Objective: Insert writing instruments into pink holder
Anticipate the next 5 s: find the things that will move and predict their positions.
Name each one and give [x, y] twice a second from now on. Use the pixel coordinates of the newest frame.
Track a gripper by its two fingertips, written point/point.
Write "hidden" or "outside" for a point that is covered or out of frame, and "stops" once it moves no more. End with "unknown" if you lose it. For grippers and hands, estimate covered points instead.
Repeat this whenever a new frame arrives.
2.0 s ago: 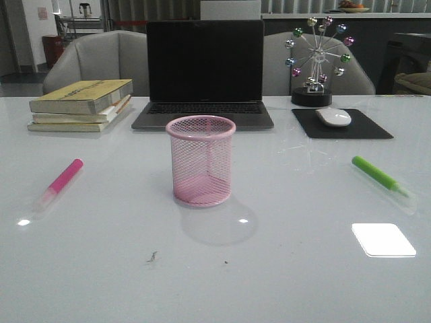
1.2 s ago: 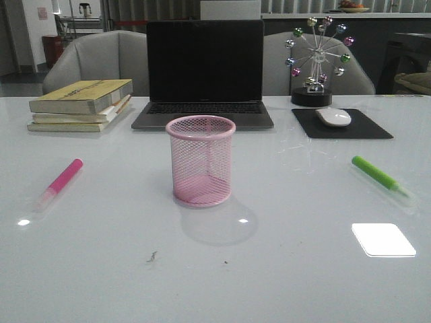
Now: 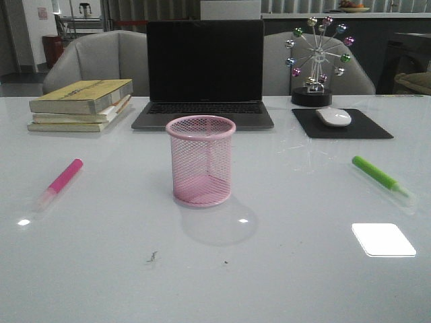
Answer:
green highlighter pen: [383, 180] [383, 180] [383, 180] [383, 180] [383, 180] [383, 180] [383, 180] [381, 179] [378, 176] [375, 173] [368, 51]
robot's right gripper: outside outside outside outside outside [420, 94]/outside [376, 138]/[413, 136] [366, 175]/[401, 173] [367, 183]/[397, 181] [370, 184]/[389, 183] [356, 59]/[375, 59]

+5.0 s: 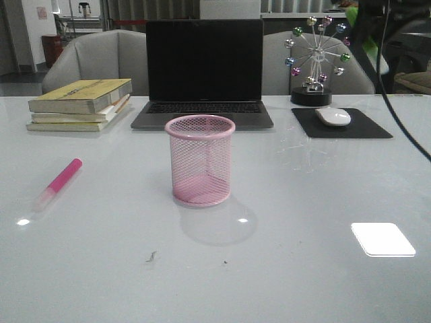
green highlighter pen: [367, 41] [242, 2] [195, 66] [190, 87] [192, 112] [198, 140] [200, 146] stops
robot's left gripper: outside outside outside outside outside outside outside outside outside outside outside/[32, 61]
robot's right gripper: [353, 48]/[373, 48] outside [185, 70]/[203, 69] [179, 99]/[196, 98] [184, 116]/[202, 114] [185, 101]/[218, 97] [305, 47]/[343, 42] outside outside outside outside

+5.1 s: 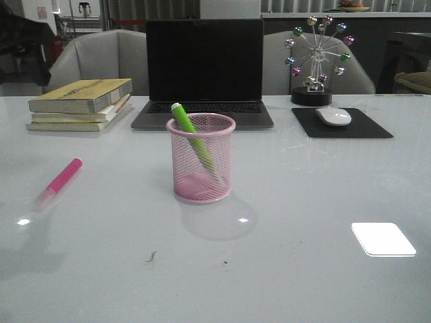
pink highlighter pen: [59, 184] [59, 184] [57, 184] [56, 184] [64, 160] [93, 95] [174, 25] [209, 58] [209, 81] [213, 142] [213, 145]
robot's left gripper: [6, 78]/[41, 78] [46, 148]/[78, 149] [48, 179]/[80, 180] [53, 185]/[70, 186] [55, 187]/[68, 187] [91, 100]/[104, 101] [172, 17]/[185, 14] [207, 57]/[221, 53] [207, 83]/[221, 80] [200, 80]/[228, 74] outside

